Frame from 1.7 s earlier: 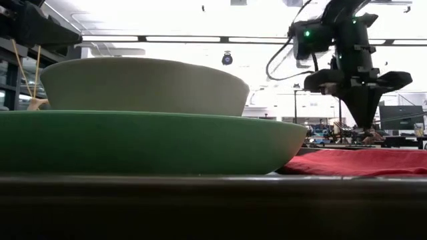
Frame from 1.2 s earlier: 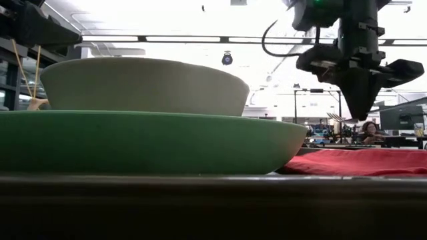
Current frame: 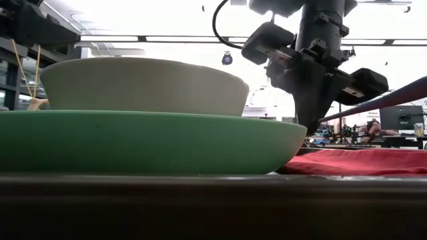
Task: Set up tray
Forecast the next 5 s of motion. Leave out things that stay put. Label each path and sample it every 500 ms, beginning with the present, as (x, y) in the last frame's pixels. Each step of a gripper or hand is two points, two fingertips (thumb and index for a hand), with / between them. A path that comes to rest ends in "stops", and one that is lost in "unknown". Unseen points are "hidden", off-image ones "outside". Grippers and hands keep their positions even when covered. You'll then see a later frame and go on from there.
metal fork: (370, 107) (372, 108) (371, 121) (367, 139) (355, 150) (338, 162) stops
human hand on the left: outside outside outside outside outside outside outside outside outside (316, 112)/(315, 121) (343, 105)/(340, 117)
robot's right gripper: (303, 128)/(304, 129) (313, 127)/(314, 127) (313, 133)/(313, 133) (314, 149)/(315, 149) (319, 153)/(320, 153) (316, 166)/(316, 166) (313, 165)/(321, 167) (310, 155)/(320, 157) (326, 158)/(336, 159) (335, 157)/(345, 158) (319, 99)/(324, 101)

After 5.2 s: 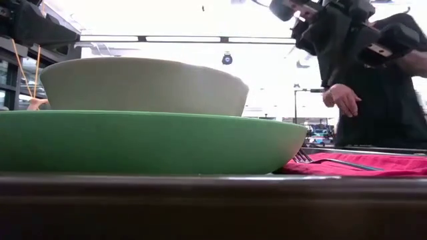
human hand on the left: (361, 100)/(356, 114) (382, 80)/(366, 75) (380, 79)/(379, 90) (381, 88)/(375, 95) (386, 57)/(375, 61) (388, 80)/(367, 94) (389, 93)/(362, 113) outside outside outside outside
human hand on the right: outside (423, 101)/(415, 115) outside (409, 75)/(394, 63) outside outside outside outside outside outside outside
robot's right gripper: (325, 81)/(326, 82) (328, 71)/(328, 71) (328, 72)/(328, 72) (321, 73)/(321, 73) (331, 82)/(331, 82) (338, 88)/(338, 88) (332, 91)/(333, 91) (332, 96)/(337, 96) (326, 98)/(333, 98) (319, 96)/(334, 98) (316, 96)/(336, 99)

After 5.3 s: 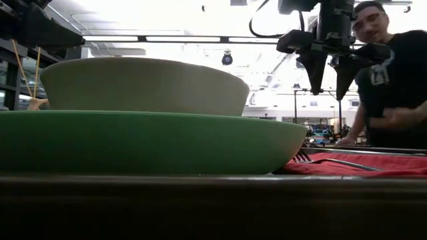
human hand on the right: (385, 111)/(371, 123) (353, 129)/(360, 142) outside outside outside outside outside outside outside outside outside
robot's right gripper: (316, 96)/(336, 99) (310, 100)/(330, 102) (319, 134)/(339, 136) (318, 147)/(338, 150) (317, 146)/(335, 149) (322, 158)/(341, 159) (323, 162)/(341, 163) (326, 163)/(345, 163) (329, 168)/(348, 167) (331, 166)/(344, 166) (332, 166)/(342, 165)

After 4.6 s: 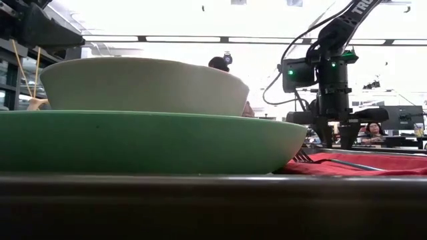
metal spoon: hidden hidden hidden hidden hidden hidden hidden (347, 150) (345, 133) (348, 128) (348, 125)
robot's right gripper: (332, 166)/(343, 166) (333, 166)/(341, 165) (337, 165)/(339, 165) (336, 165)/(337, 165) (325, 155)/(325, 155) (327, 156)/(328, 156) (332, 156)/(333, 156) (337, 155)/(338, 155) (335, 135)/(335, 135) (336, 132)/(336, 132) (334, 131)/(335, 131)

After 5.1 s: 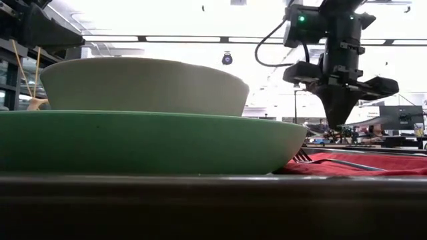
metal spoon: (348, 125) (344, 123) (339, 116) (329, 108) (325, 104) (332, 147) (337, 161) stops
robot's right gripper: (333, 130)/(333, 130) (327, 128)/(327, 128) (321, 121)/(321, 122) (308, 115)/(308, 115) (305, 113)/(305, 114) (301, 109)/(302, 110) (306, 108)/(308, 109) (317, 132)/(320, 134) (321, 138)/(324, 139) (314, 137)/(316, 138) (316, 137)/(319, 138)

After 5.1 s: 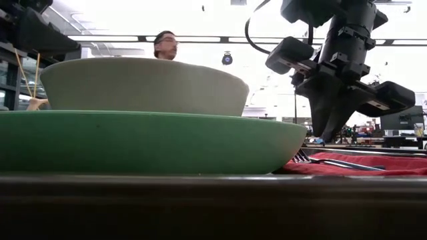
robot's right gripper: (316, 137)/(320, 139) (302, 131)/(318, 139) (308, 124)/(324, 131) (313, 88)/(327, 91) (325, 127)/(339, 129) (300, 134)/(314, 136) (280, 134)/(292, 136) (284, 156)/(297, 156) (280, 158)/(293, 159) (279, 158)/(291, 159) (283, 158)/(295, 158)

